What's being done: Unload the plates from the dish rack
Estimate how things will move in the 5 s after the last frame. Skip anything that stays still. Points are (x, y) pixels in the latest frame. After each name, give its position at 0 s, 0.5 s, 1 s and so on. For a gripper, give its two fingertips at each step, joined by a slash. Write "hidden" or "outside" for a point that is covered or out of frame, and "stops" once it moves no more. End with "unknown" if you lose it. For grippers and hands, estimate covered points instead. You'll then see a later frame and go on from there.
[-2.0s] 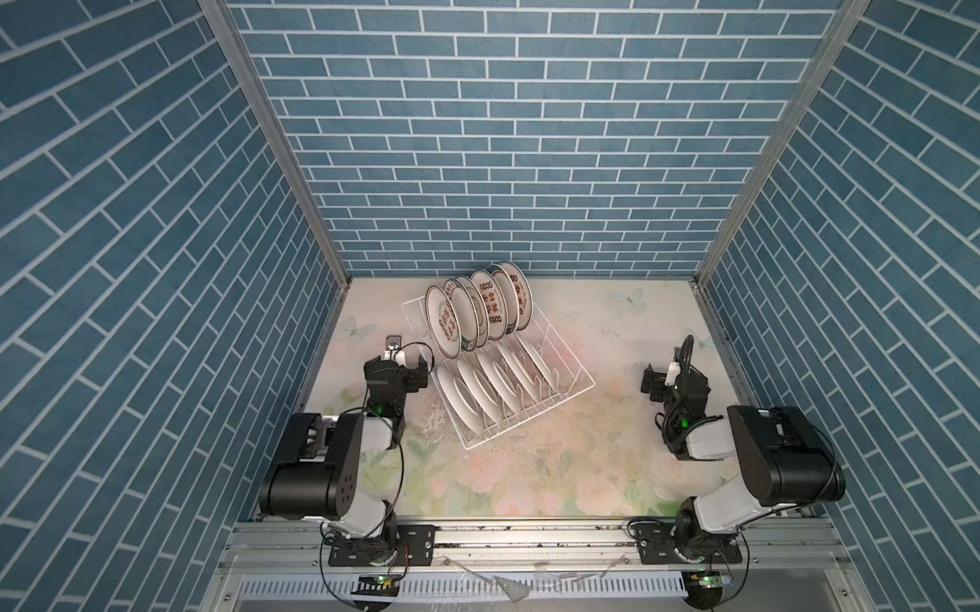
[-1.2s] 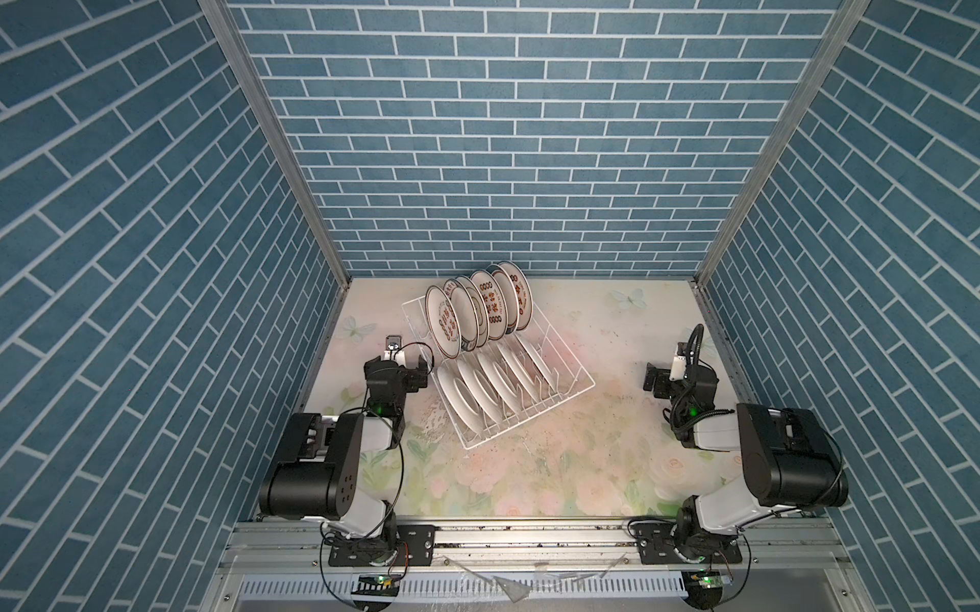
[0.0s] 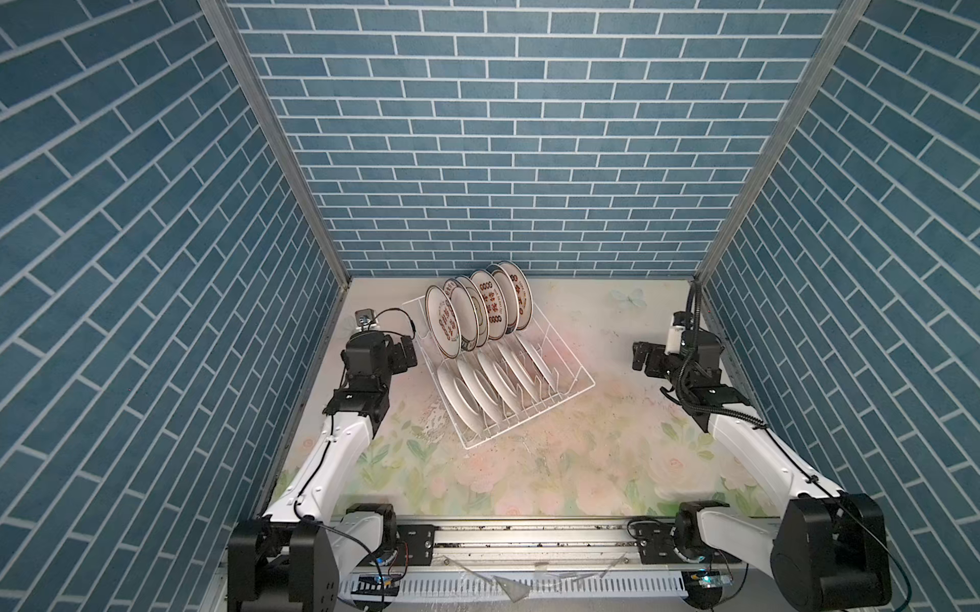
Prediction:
white wire dish rack with plates: (496, 358) (496, 358) (496, 358) (496, 358) (497, 358) (506, 362) (511, 360) (511, 358) (510, 353) (508, 347) (508, 341)
orange sunburst plate: (458, 398) (458, 398) (458, 398) (458, 398) (459, 398) (478, 403) (492, 403) (500, 400) (512, 393) (519, 387) (525, 379)
white plate with green lettered rim: (479, 390) (479, 390) (479, 390) (479, 390) (481, 390) (496, 393) (509, 391) (515, 388) (525, 381) (530, 375) (534, 367)
robot's left gripper: (364, 347)/(405, 338) (368, 377)/(407, 361) (367, 390)/(406, 372) (368, 393)/(406, 376) (366, 397)/(404, 379) (364, 398)/(404, 380) (362, 395)/(402, 377) (361, 397)/(401, 379) (361, 397)/(400, 379) stops
robot's right gripper: (636, 345)/(673, 351) (606, 363)/(641, 373) (580, 368)/(612, 377) (579, 380)/(606, 389) (584, 383)/(599, 388) (602, 379)/(612, 382) (611, 370)/(617, 371) (611, 362)/(616, 362) (611, 348)/(616, 348) (609, 334)/(613, 334) (606, 322)/(611, 321)

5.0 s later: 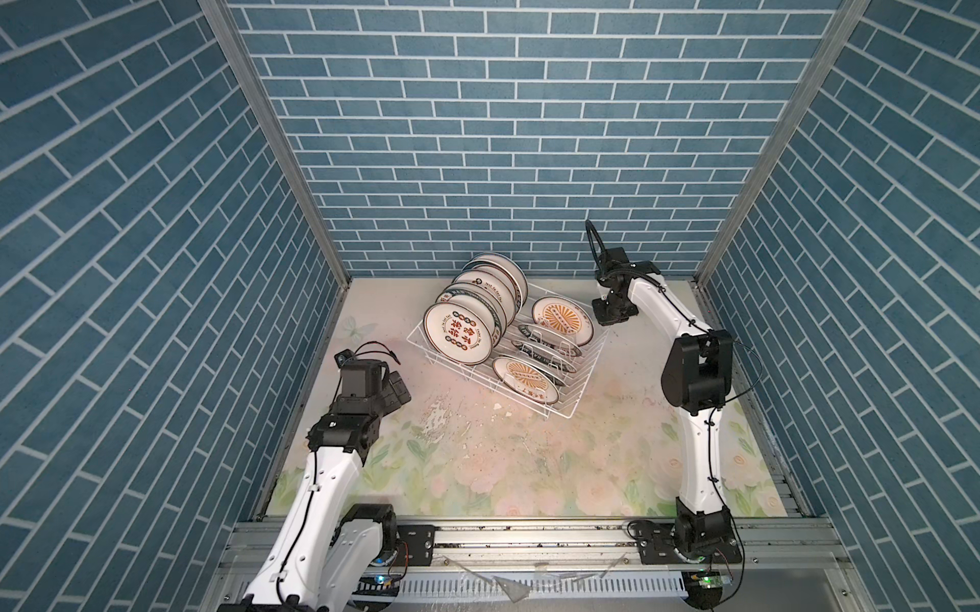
robot's left gripper: (356, 403)/(396, 383) (355, 413)/(393, 388) (356, 415)/(394, 391) (353, 415)/(392, 392) (362, 414)/(401, 394) (371, 410)/(409, 391) (374, 408)/(412, 389) stops
robot's right gripper: (606, 322)/(611, 321) (603, 314)/(609, 313) (602, 308)/(615, 306) (608, 304)/(629, 301) (626, 303)/(653, 300) (593, 324)/(619, 315) (544, 345)/(563, 333) (529, 358)/(543, 346) (523, 366)/(535, 355) (526, 373)/(536, 365) (531, 365)/(535, 360)

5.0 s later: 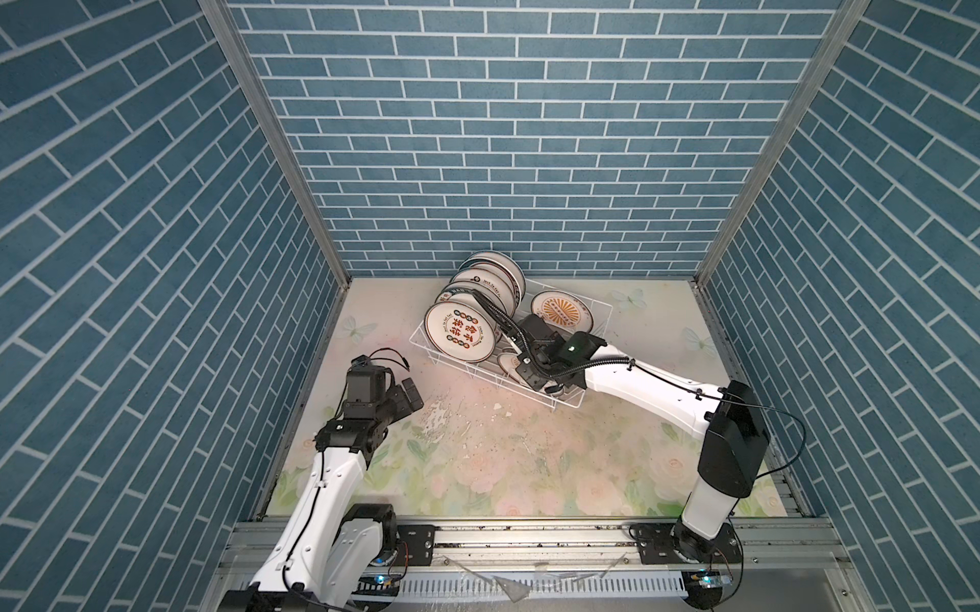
orange sunburst plate: (530, 372) (525, 373) (521, 373) (522, 367) (523, 361) (524, 357) (525, 354) (529, 352) (545, 353) (521, 358) (487, 364)
robot's left gripper: (378, 407)/(415, 389) (378, 407)/(415, 389) (378, 406)/(415, 388) (379, 407)/(415, 389) (380, 406)/(416, 388) (380, 406)/(416, 388) (379, 405)/(415, 387) (378, 405)/(414, 386) (387, 401)/(422, 384) (416, 395)/(444, 384) (427, 385)/(450, 375)
robot's right gripper: (531, 365)/(535, 360) (531, 362)/(534, 359) (532, 365)/(533, 363) (534, 366)/(536, 364) (540, 358)/(541, 357) (544, 351)/(546, 350) (546, 349)/(547, 348) (552, 348)/(554, 347) (571, 353)/(572, 352) (554, 359)/(555, 359) (509, 367)/(510, 367)

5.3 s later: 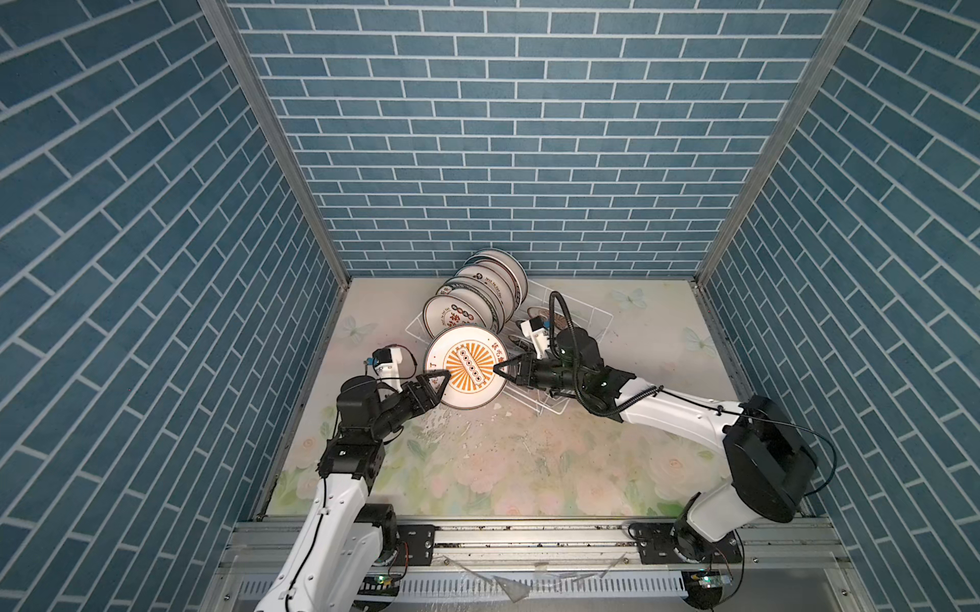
orange sunburst plate: (467, 367) (460, 365) (448, 371) (411, 383) (394, 395) (393, 398) (394, 401) stops
robot's left gripper: (433, 382)/(449, 374) (441, 373)/(444, 371) (436, 374)/(438, 373) (396, 393)/(398, 391) (382, 407)/(383, 404) (379, 407)/(380, 404) (376, 418)/(383, 406) (375, 429)/(386, 410) (362, 429)/(378, 400) (366, 419)/(383, 388) (409, 407)/(437, 387)
robot's right gripper: (495, 368)/(496, 369) (484, 368)/(485, 368) (476, 367)/(487, 369) (521, 359)/(542, 356) (549, 369)/(571, 361) (557, 377)/(580, 368) (563, 382)/(585, 373) (564, 387)/(587, 378) (566, 389)/(589, 380) (555, 388)/(576, 376) (537, 378)/(555, 366)

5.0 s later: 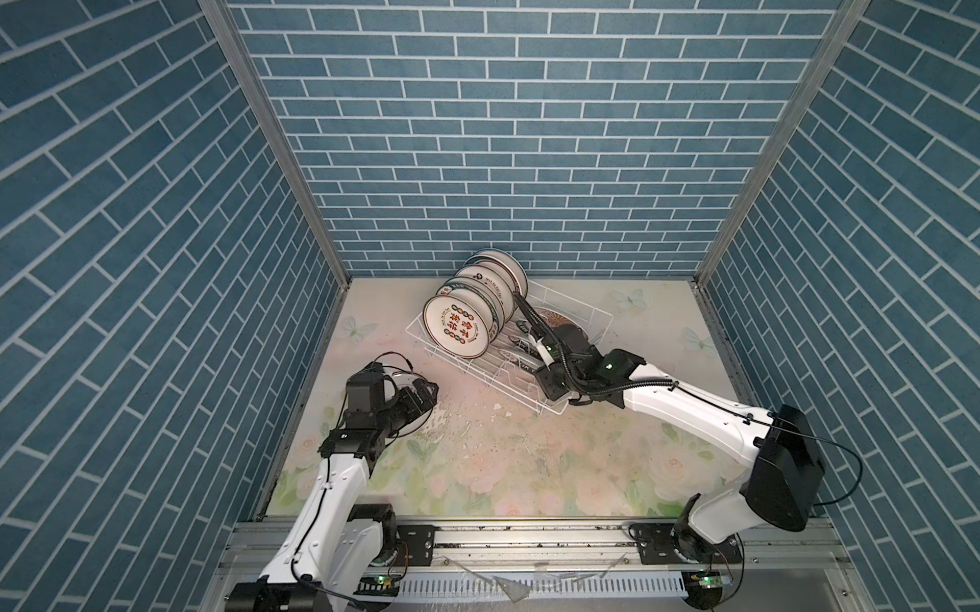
white plate with green lettered rim: (530, 366) (528, 365) (526, 364) (524, 363) (526, 353) (536, 350) (540, 356) (514, 370) (483, 378) (470, 378) (465, 377)
robot's left gripper: (409, 407)/(437, 387) (414, 414)/(444, 396) (408, 416)/(439, 398) (405, 415)/(436, 396) (414, 406)/(444, 394) (417, 408)/(448, 396) (429, 393)/(456, 385) (435, 390)/(459, 383) (440, 392)/(459, 387) (448, 388)/(455, 387) (447, 387)/(449, 387)
robot's right gripper: (537, 378)/(555, 366) (528, 373)/(543, 362) (536, 361)/(540, 358) (533, 362)/(535, 360) (536, 351)/(538, 349) (560, 348)/(563, 346) (561, 365)/(563, 364) (528, 381)/(530, 381) (495, 387)/(496, 387) (484, 387)/(486, 388) (475, 382)/(482, 385)

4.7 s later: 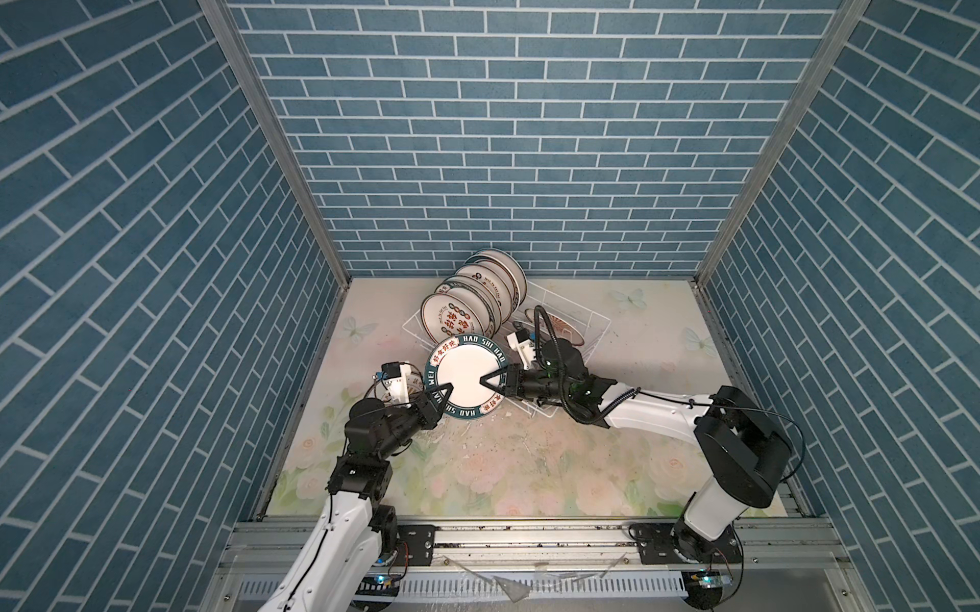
white plate with green lettered rim: (467, 376) (464, 378) (426, 379) (394, 393) (389, 404) (394, 407) (396, 406) stops
robot's left gripper: (449, 388)/(453, 387) (444, 388)/(446, 387) (409, 393)/(411, 392) (378, 408)/(380, 406) (375, 419)/(376, 417) (374, 430)/(385, 412) (374, 442)/(393, 412) (376, 430)/(396, 400) (374, 416)/(395, 390) (401, 416)/(422, 394) (416, 413)/(440, 396)
robot's right gripper: (480, 381)/(484, 383) (474, 382)/(485, 384) (505, 366)/(525, 364) (544, 359)/(568, 352) (554, 359)/(579, 351) (553, 363)/(577, 354) (553, 364)/(576, 355) (553, 367)/(576, 357) (539, 365)/(560, 353) (531, 355)/(543, 347) (542, 348)/(546, 345)

